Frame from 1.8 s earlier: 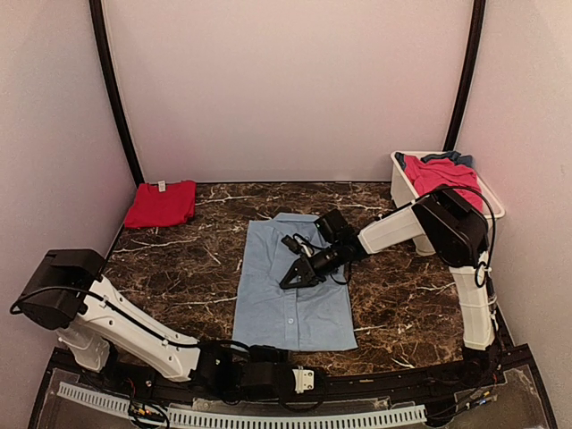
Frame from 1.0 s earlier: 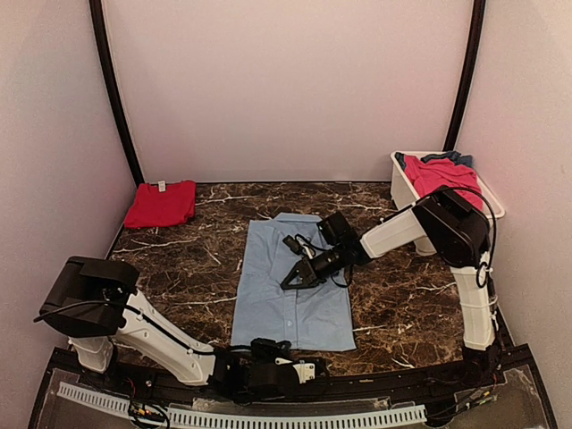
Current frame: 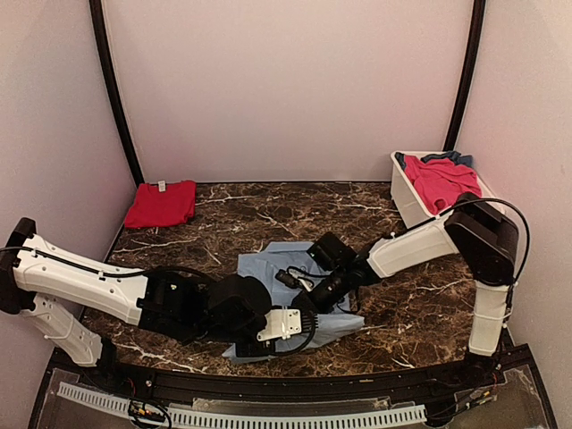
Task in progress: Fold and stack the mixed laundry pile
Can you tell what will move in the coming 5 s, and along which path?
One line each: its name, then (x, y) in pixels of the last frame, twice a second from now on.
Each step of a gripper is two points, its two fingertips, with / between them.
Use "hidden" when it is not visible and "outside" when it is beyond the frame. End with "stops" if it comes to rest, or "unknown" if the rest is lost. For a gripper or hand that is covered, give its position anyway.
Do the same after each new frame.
light blue button-up shirt: (293, 301) (292, 303) (296, 305) (299, 306) (301, 300) (300, 324) (298, 323) (297, 320) (296, 316) stops
robot's left gripper: (285, 330)/(285, 331) (282, 349)/(282, 351) (282, 346)/(282, 347) (290, 295)/(290, 297) (294, 279)/(293, 280) (291, 308)/(291, 309) (290, 320)/(289, 321) (290, 305)/(289, 306) (289, 282)/(288, 284) (289, 285)/(289, 286) (283, 259)/(281, 276)
robot's right gripper: (285, 327)/(291, 325) (284, 259)/(292, 257) (293, 253)/(299, 252) (293, 257)/(297, 256) (290, 265)/(293, 264) (287, 287)/(290, 286) (288, 270)/(292, 269) (287, 287)/(287, 287) (287, 288)/(287, 288) (288, 277)/(291, 276) (313, 217)/(325, 217)

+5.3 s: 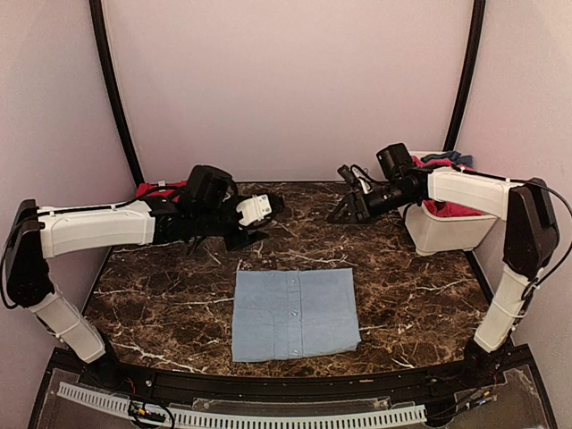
light blue button-up shirt: (295, 315) (295, 315) (295, 315) (289, 309) (282, 304) (275, 303) (267, 299) (271, 290) stops
robot's left gripper: (261, 216)/(268, 238) (233, 255)/(247, 262) (236, 267)/(250, 268) (246, 273)/(246, 273) (237, 261)/(238, 261) (236, 272)/(236, 272) (229, 253)/(230, 253) (231, 259)/(231, 259) (217, 247)/(237, 244) (222, 226)/(245, 224) (243, 279)/(262, 272)
robot's right gripper: (328, 221)/(340, 221) (338, 262)/(349, 263) (335, 274)/(344, 275) (336, 276)/(338, 276) (323, 268)/(324, 268) (316, 277)/(316, 277) (307, 263)/(307, 263) (309, 264)/(309, 264) (306, 243)/(321, 242) (306, 235)/(324, 235) (270, 314)/(284, 316)

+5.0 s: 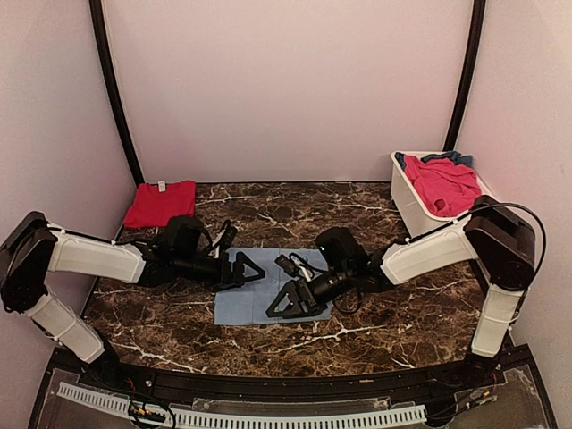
robot's left gripper: (243, 282)/(263, 274) (236, 286)/(253, 273) (242, 234)/(258, 223) (241, 254)/(259, 241) (225, 245)/(245, 233) (210, 212)/(234, 204) (243, 239)/(271, 256) (264, 270)/(281, 291) (312, 309)/(316, 325) (322, 310)/(325, 325) (318, 315)/(318, 315)
robot's right gripper: (269, 314)/(283, 316) (284, 323)/(293, 329) (286, 244)/(296, 252) (296, 248)/(307, 258) (301, 242)/(314, 251) (325, 182)/(346, 184) (358, 217)/(375, 227) (343, 269)/(356, 279) (341, 267)/(353, 278) (340, 267)/(352, 278) (338, 274)/(351, 286)

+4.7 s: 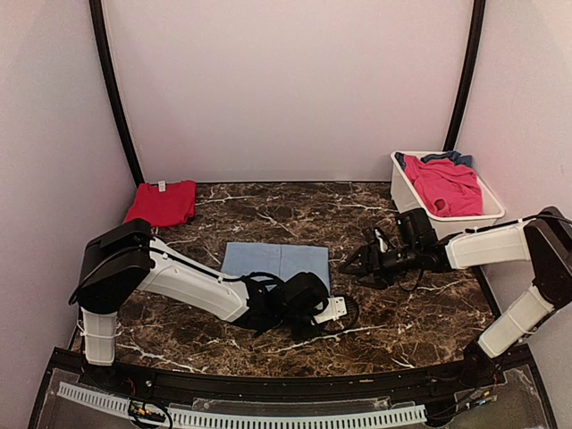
light blue button-up shirt: (273, 281) (274, 281) (275, 282) (276, 282) (278, 282) (284, 279) (308, 266) (351, 240) (373, 227) (363, 235) (322, 251)
robot's left gripper: (322, 313)/(323, 318) (318, 309)/(318, 309) (319, 305)/(320, 306) (325, 304)/(325, 304) (333, 300)/(333, 300) (330, 289)/(336, 303) (287, 253)/(308, 276) (248, 242)/(273, 259) (226, 234)/(254, 246) (213, 231)/(242, 241) (162, 228)/(190, 223)
robot's right gripper: (340, 270)/(353, 281) (336, 277)/(348, 289) (323, 277)/(336, 293) (319, 276)/(330, 294) (314, 273)/(322, 288) (317, 276)/(317, 277) (346, 263)/(347, 264) (371, 211)/(372, 211) (396, 183)/(397, 182) (341, 224)/(342, 223) (293, 262)/(294, 262)

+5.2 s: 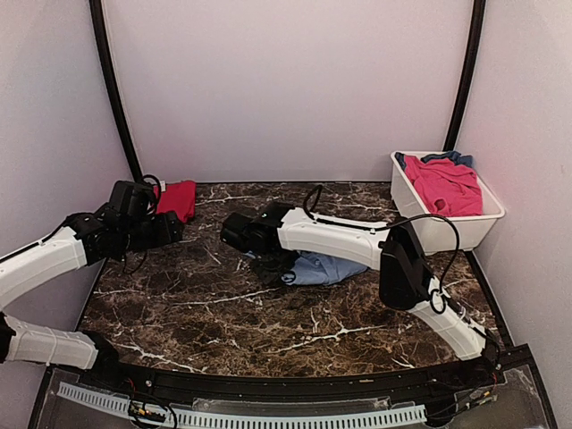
light blue button-up shirt: (308, 259) (306, 261) (305, 261) (300, 261) (294, 260) (288, 260) (287, 259) (286, 258) (286, 258) (284, 258) (273, 249)
robot's left gripper: (156, 234)/(182, 226) (182, 249)/(206, 239) (236, 281)/(254, 272) (259, 279)/(273, 270) (248, 274)/(248, 273) (221, 265)/(234, 256) (214, 271)/(228, 260) (214, 271)/(227, 259) (215, 274)/(231, 257) (231, 275)/(244, 257) (242, 243)/(243, 242)
robot's right gripper: (277, 273)/(284, 268) (263, 252)/(290, 238) (340, 228)/(361, 225) (344, 251)/(356, 250) (346, 281)/(358, 280) (294, 272)/(306, 261) (246, 305)/(253, 291) (248, 300)/(250, 294) (246, 287)/(246, 286) (234, 273)/(235, 272) (229, 274)/(236, 262)

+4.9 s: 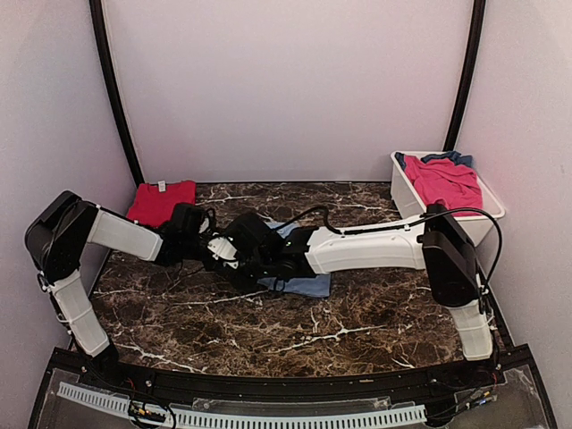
light blue button-up shirt: (279, 256) (250, 216) (210, 196) (198, 190) (190, 185) (184, 180) (177, 183) (173, 192) (166, 196) (158, 200) (157, 200)
robot's left gripper: (241, 252)/(242, 252) (226, 203)/(226, 203) (186, 174)/(187, 174) (172, 163)/(173, 163) (172, 161)/(173, 162) (169, 156)/(170, 156) (155, 153)/(156, 153) (148, 172)/(149, 172) (138, 174)/(139, 175) (120, 182)/(135, 185) (113, 165)/(140, 166)
robot's right gripper: (229, 270)/(231, 266) (254, 257)/(280, 231) (271, 268)/(297, 243) (271, 267)/(298, 242) (271, 267)/(298, 242) (268, 270)/(295, 245) (266, 271)/(293, 246) (264, 271)/(291, 246) (262, 274)/(288, 249) (261, 275)/(286, 251) (263, 270)/(290, 245)

